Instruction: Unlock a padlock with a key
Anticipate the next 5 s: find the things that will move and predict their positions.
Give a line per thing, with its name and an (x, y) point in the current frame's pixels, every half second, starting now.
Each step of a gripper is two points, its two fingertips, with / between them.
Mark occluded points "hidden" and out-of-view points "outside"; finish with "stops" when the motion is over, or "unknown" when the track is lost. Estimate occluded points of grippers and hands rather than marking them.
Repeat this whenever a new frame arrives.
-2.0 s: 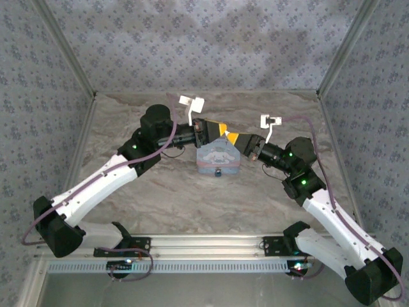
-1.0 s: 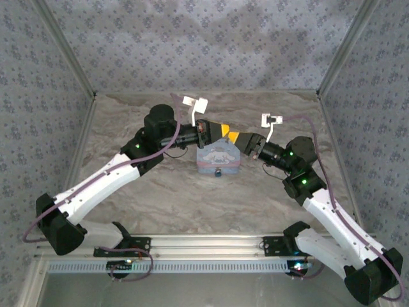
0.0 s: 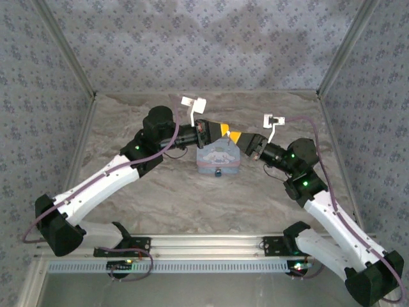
small silver key: (228, 133) (228, 133) (238, 131) (247, 138) hidden hidden hidden hidden hidden hidden hidden
light blue tin box: (219, 156) (219, 156) (219, 156) (219, 156) (220, 153) (221, 149) (220, 150) (220, 150) (222, 147) (224, 147) (227, 148)
robot's left gripper: (226, 125)/(226, 125) (227, 125)/(227, 125) (208, 131)/(216, 131) (201, 175)/(213, 174) (202, 167)/(214, 165) (204, 158)/(218, 156) (204, 167)/(222, 170) (211, 165)/(228, 172) (223, 166)/(233, 171) (223, 162)/(232, 165) (224, 164)/(232, 166)
robot's right gripper: (231, 134)/(231, 134) (230, 135)/(230, 135) (240, 134)/(240, 134) (248, 139)/(249, 139) (251, 144)/(251, 144) (246, 146)/(247, 146) (241, 124)/(242, 124) (241, 126)/(242, 126) (240, 128)/(241, 128) stops

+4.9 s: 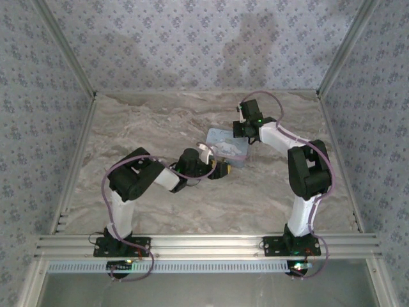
robot's left gripper: (224, 164)/(231, 166) (226, 166)/(233, 168) (230, 168)/(236, 170) (230, 167)/(239, 171) (234, 167)/(241, 170) (234, 167)/(242, 170) (235, 166)/(243, 169) (233, 165)/(240, 167) (231, 165)/(235, 165) stops
robot's right gripper: (239, 129)/(240, 128) (239, 130)/(239, 130) (239, 130)/(239, 130) (238, 130)/(239, 130) (239, 129)/(240, 129) (255, 129)/(255, 129) (257, 150)/(257, 150) (254, 151)/(255, 151) (253, 152)/(254, 152) (253, 150)/(254, 150) (253, 163)/(253, 163)

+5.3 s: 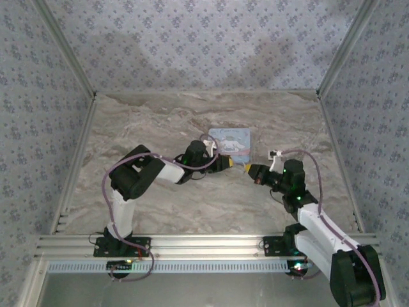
small silver key: (244, 166) (241, 168) (237, 165) (234, 163) (233, 162) (233, 160) (233, 159) (233, 157) (233, 156) stops
light blue tin box: (229, 146) (229, 143) (230, 140) (231, 138) (231, 138) (232, 138) (233, 138) stops
small dark padlock: (229, 161) (229, 156) (230, 152) (230, 149) (231, 149) (231, 148) stops
robot's left gripper: (232, 161)/(233, 161) (232, 157)/(233, 156) (233, 154)/(234, 153) (234, 150)/(235, 149) (234, 149)/(235, 148) (234, 148)/(235, 147) (234, 148)/(235, 147) (235, 147)/(235, 147) stops
robot's right gripper: (247, 167)/(247, 167) (243, 170)/(244, 170) (237, 169)/(237, 169) (236, 166)/(236, 166) (235, 163)/(235, 163) (234, 162)/(235, 162) (235, 160)/(235, 160) (235, 159)/(235, 159) (235, 157)/(235, 157) stops

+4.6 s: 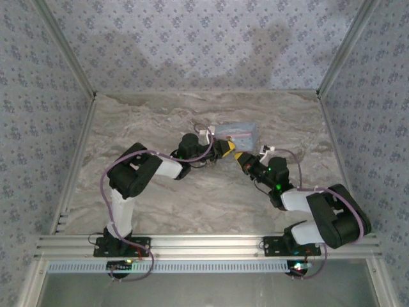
small silver key: (235, 155) (234, 154) (234, 153) (234, 152) (235, 151) (235, 150) (234, 149) (232, 147) stops
light blue tin box: (236, 138) (236, 138) (236, 138) (235, 137) (234, 136) (234, 136) (232, 135) (231, 133) stops
small dark padlock: (231, 145) (231, 145) (231, 145) (231, 144) (231, 143) (231, 143) (230, 141) (228, 140) stops
robot's right gripper: (236, 156)/(236, 156) (234, 155)/(234, 155) (236, 155)/(236, 155) (237, 154)/(237, 154) (237, 152)/(237, 152) (236, 152)/(236, 152) (236, 150)/(236, 150) (234, 148)/(234, 148) (233, 146)/(233, 146) stops

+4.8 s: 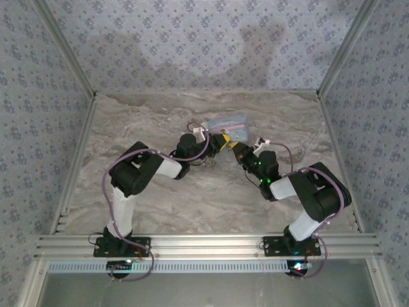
small silver key: (229, 143) (232, 149) (234, 154) (236, 158) (235, 157) (234, 155) (233, 153) (235, 155) stops
light blue tin box: (228, 130) (231, 134) (235, 138) (237, 141) stops
small dark padlock: (226, 137) (228, 141) (230, 145) (232, 148) stops
robot's left gripper: (230, 138)/(231, 137) (234, 146)/(235, 145) (236, 148)/(236, 148) stops
robot's right gripper: (232, 144)/(232, 144) (234, 148)/(236, 152) (242, 156)/(244, 159) (240, 163)/(241, 165) (237, 160)/(238, 162) (236, 159)/(237, 160) (234, 156)/(235, 156) (237, 157)/(238, 160) (239, 161)/(241, 163) (238, 158)/(239, 159) (241, 157)/(242, 159)

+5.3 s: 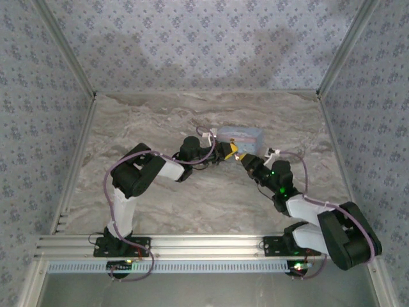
small dark padlock: (234, 148) (234, 148) (233, 146) (232, 145) (231, 143) (231, 149) (231, 150) (231, 150) (231, 150) (229, 153) (228, 156)
robot's right gripper: (240, 157)/(242, 160) (238, 158)/(239, 160) (238, 158)/(238, 158) (238, 155)/(238, 155) (236, 150)/(236, 150) (238, 158)/(240, 160) (237, 163)/(244, 165) (230, 165)/(239, 164) (228, 161)/(236, 159) (231, 160)/(235, 159) (231, 160)/(231, 160)

